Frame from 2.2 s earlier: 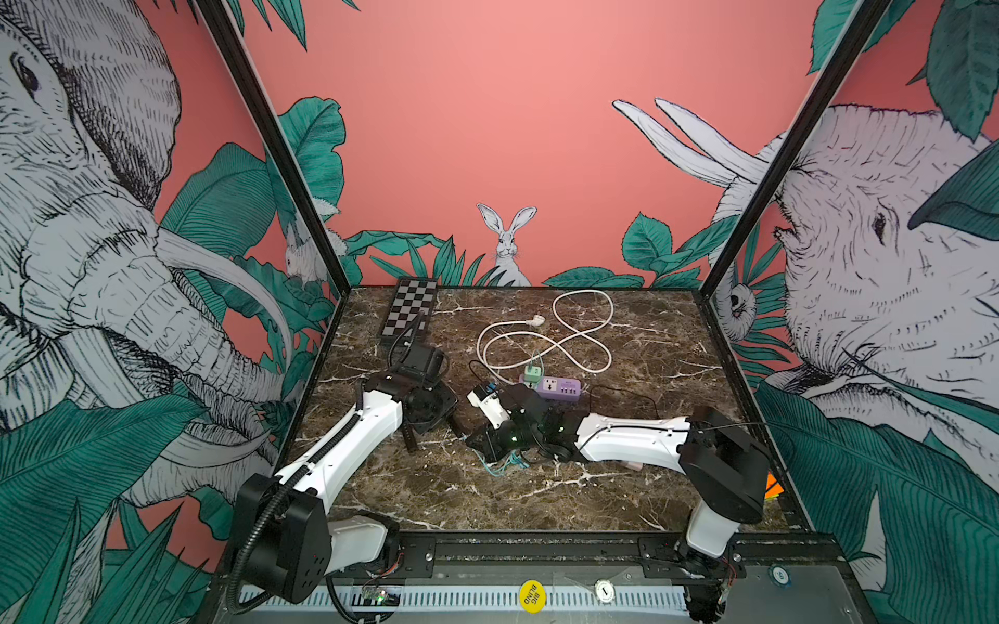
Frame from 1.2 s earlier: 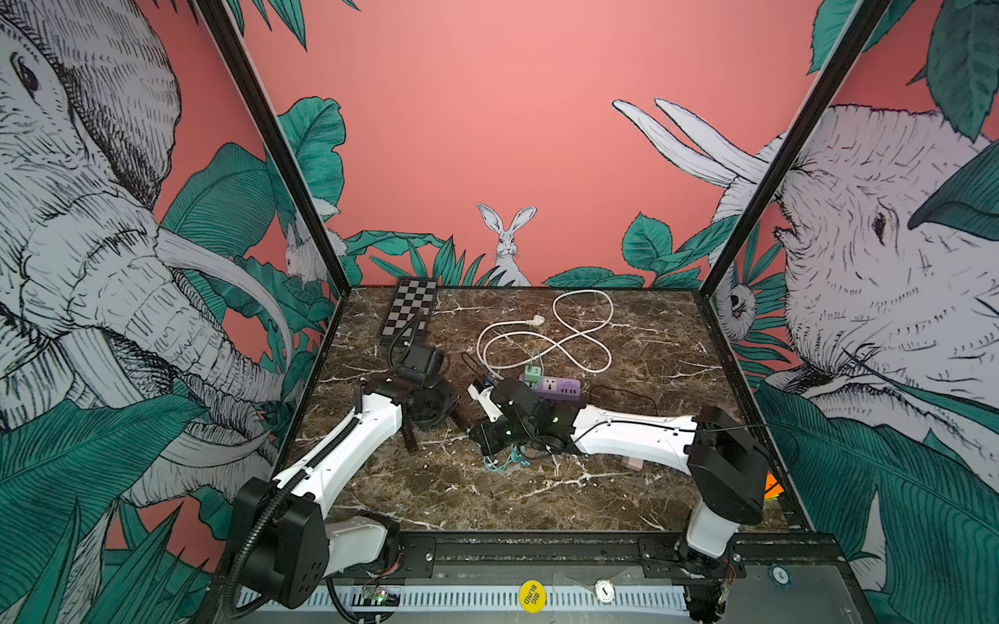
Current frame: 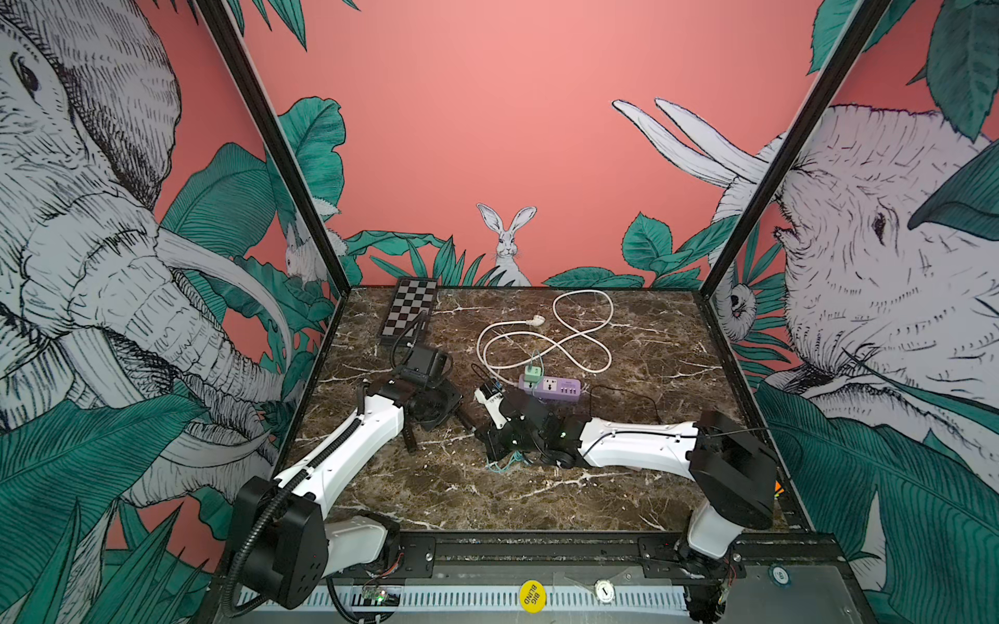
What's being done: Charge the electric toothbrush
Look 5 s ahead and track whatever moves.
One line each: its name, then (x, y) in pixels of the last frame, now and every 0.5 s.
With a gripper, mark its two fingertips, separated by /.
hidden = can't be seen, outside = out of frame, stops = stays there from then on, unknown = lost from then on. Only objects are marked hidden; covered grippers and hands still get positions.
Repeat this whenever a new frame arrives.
robot's right gripper: (476, 432)/(476, 432) (476, 432)/(476, 432) (476, 431)/(476, 431) (477, 431)/(477, 431) (473, 425)/(479, 421) (471, 446)/(481, 436) (474, 452)/(480, 446) (474, 449)/(474, 449) (475, 443)/(475, 443) stops

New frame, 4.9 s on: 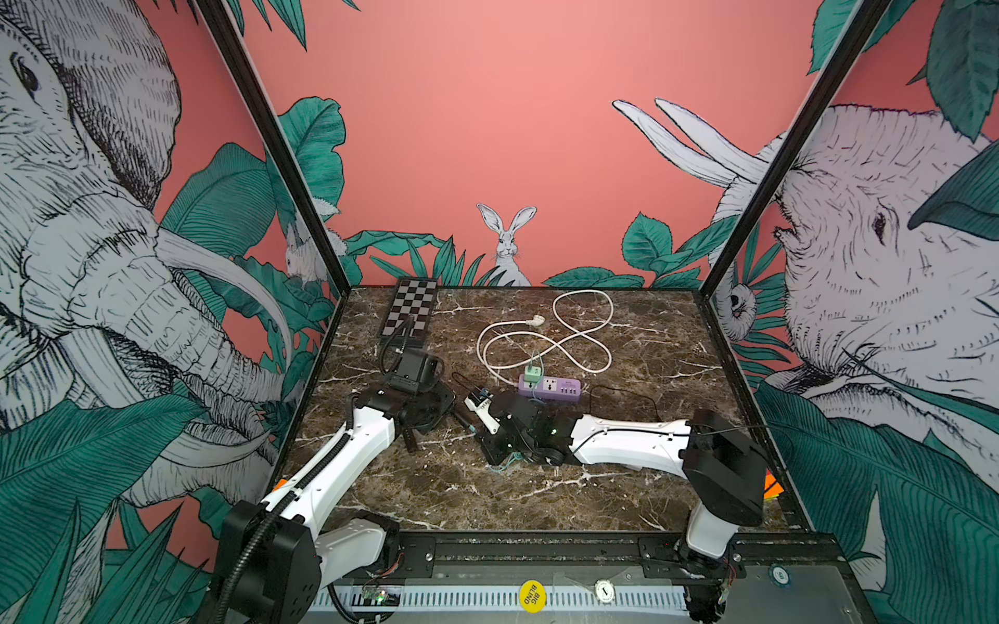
black electric toothbrush: (445, 404) (445, 404) (441, 405) (435, 400) (429, 392) (429, 400) stops
pink charger plug: (632, 459) (632, 459) hidden hidden hidden hidden hidden hidden (632, 459) (631, 459) (609, 460)
robot's left gripper: (450, 411)/(456, 404) (450, 409)/(455, 402) (452, 418)/(457, 411) (437, 407)/(442, 400) (432, 398)/(438, 393) (435, 410)/(442, 405) (430, 419)/(449, 405) (421, 383)/(452, 364) (440, 372)/(479, 363) (446, 375)/(485, 368) (450, 375)/(488, 369)
robot's right gripper: (476, 436)/(476, 436) (476, 435)/(476, 435) (471, 436)/(479, 428) (483, 431)/(504, 410) (492, 441)/(514, 418) (492, 444)/(513, 421) (492, 445)/(516, 420) (553, 409)/(590, 400) (616, 432)/(651, 441) (609, 445)/(642, 455) (582, 448)/(613, 456)

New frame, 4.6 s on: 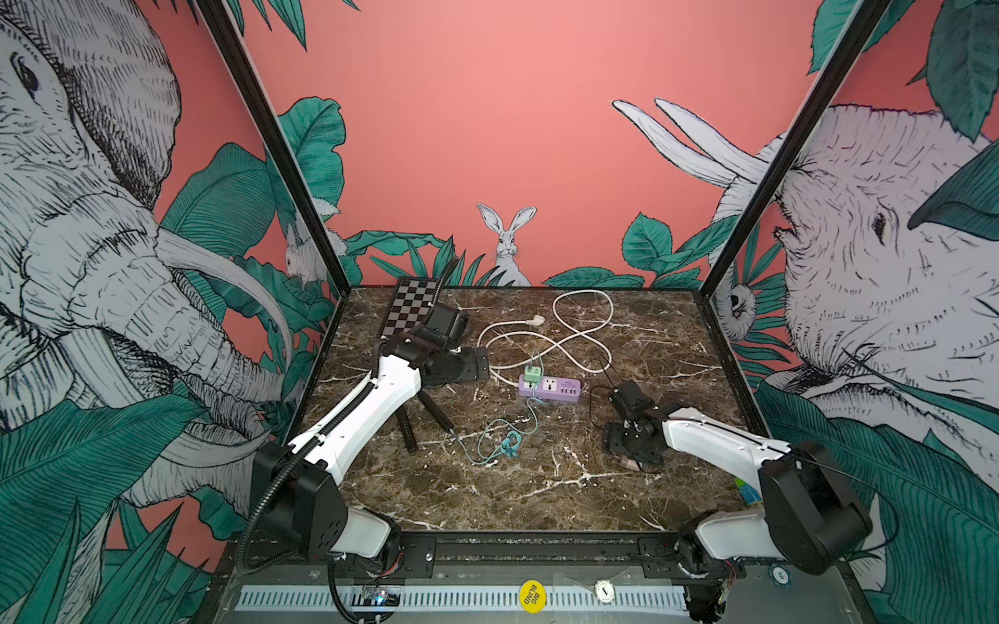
pink charger plug: (631, 459) (606, 460) stops
black USB cable: (623, 415) (618, 418) (618, 418) (618, 418) (618, 418) (618, 418) (616, 417) (614, 415) (609, 411) (603, 405) (600, 403)
robot's left gripper: (447, 374)/(485, 368) (451, 376)/(489, 369) (455, 377)/(493, 372) (458, 380)/(496, 376) (460, 381)/(499, 377) (461, 381)/(500, 378) (462, 381)/(500, 378) (475, 377)/(513, 377) (526, 389)/(556, 414) (578, 396)/(593, 430) (590, 390)/(598, 407)
robot's right gripper: (607, 445)/(638, 455) (585, 445)/(617, 453) (637, 402)/(668, 409) (649, 410)/(669, 415) (650, 411)/(662, 415) (649, 417)/(655, 419) (647, 425)/(648, 425) (652, 421)/(652, 421) (623, 386)/(623, 386) (594, 382)/(594, 382) (595, 382)/(595, 382)

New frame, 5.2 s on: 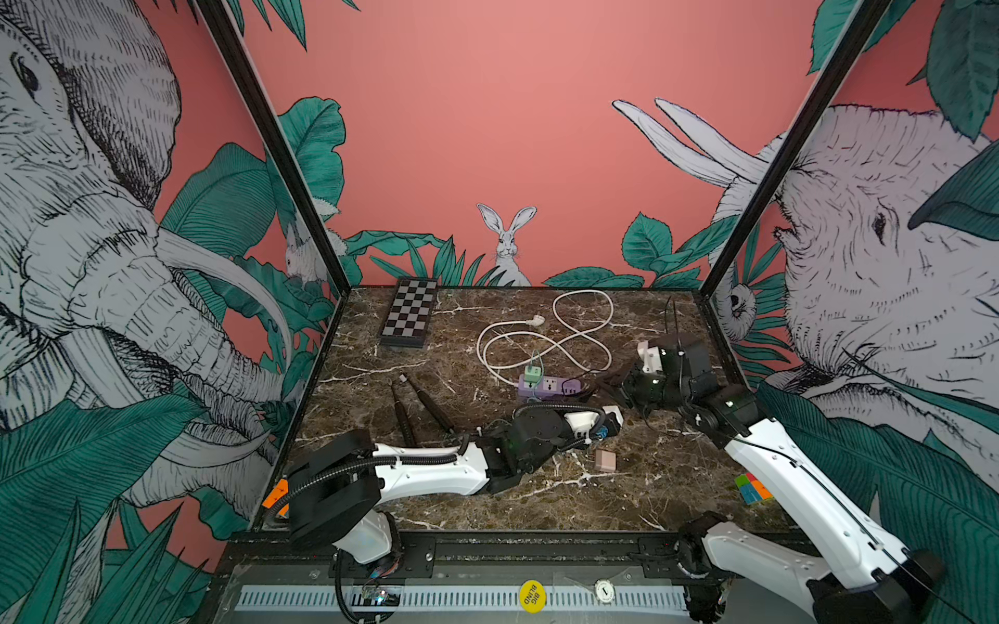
black USB cable: (599, 402) (599, 402) (599, 402) (598, 402) (592, 404) (586, 407) (580, 410) (578, 410) (578, 410) (578, 409) (609, 401)
robot's left gripper: (594, 390)/(600, 402) (596, 384)/(600, 392) (595, 384)/(596, 386) (591, 386)/(592, 387) (572, 402)/(573, 404) (564, 406)/(565, 408) (568, 414)/(568, 416) (568, 413)/(568, 415) (567, 413)/(567, 414) (564, 397)/(571, 430) (553, 375)/(580, 421)
robot's right gripper: (596, 382)/(596, 382) (596, 381)/(597, 381) (595, 380)/(595, 380) (596, 364)/(604, 389) (603, 360)/(603, 389) (583, 394)/(582, 412) (571, 403)/(571, 412) (568, 408)/(569, 414) (570, 410)/(570, 411) (571, 409)/(571, 410) (626, 380)/(626, 380)

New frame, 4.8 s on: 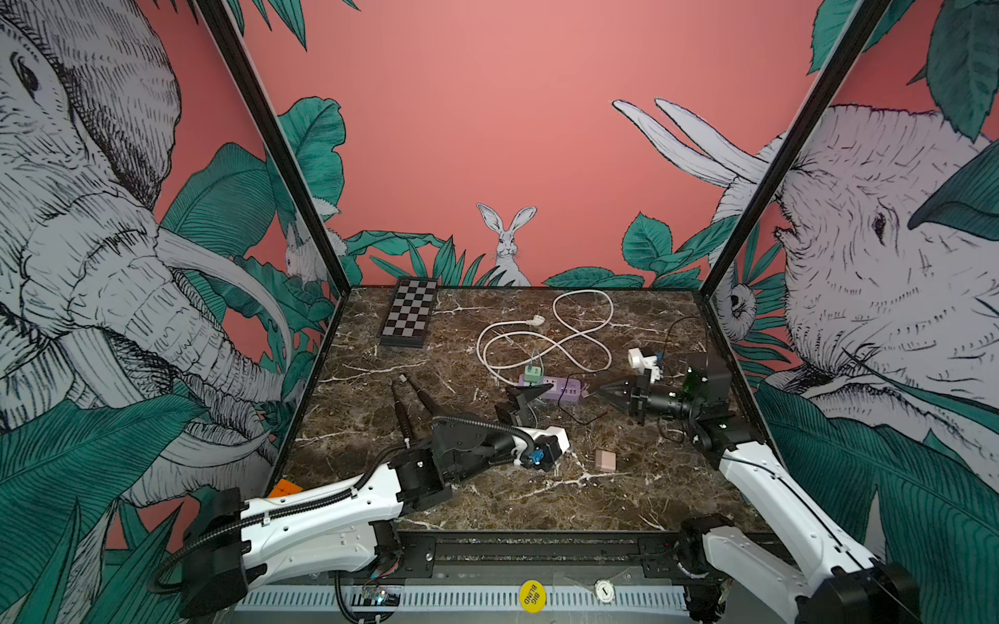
black USB cable: (584, 404) (638, 397) (656, 389) (654, 390) (654, 391) (653, 390) (642, 380) (634, 371) (634, 370) (622, 382) (607, 399)
robot's left gripper: (552, 386)/(567, 434) (570, 403)/(602, 432) (582, 440)/(604, 480) (607, 438)/(611, 477) (610, 447)/(607, 482) (606, 451)/(605, 475) (604, 453)/(603, 471) (604, 453)/(603, 470) (567, 434)/(568, 453) (540, 407)/(545, 430) (545, 437)/(545, 464)
robot's right gripper: (593, 390)/(593, 391) (644, 363)/(644, 363) (662, 353)/(663, 353) (664, 359)/(664, 359) (666, 361)/(666, 361) (665, 358)/(665, 358) (650, 340)/(650, 340) (654, 333)/(654, 334) (653, 328)/(653, 328) (627, 384)/(627, 384) (622, 402)/(621, 402)

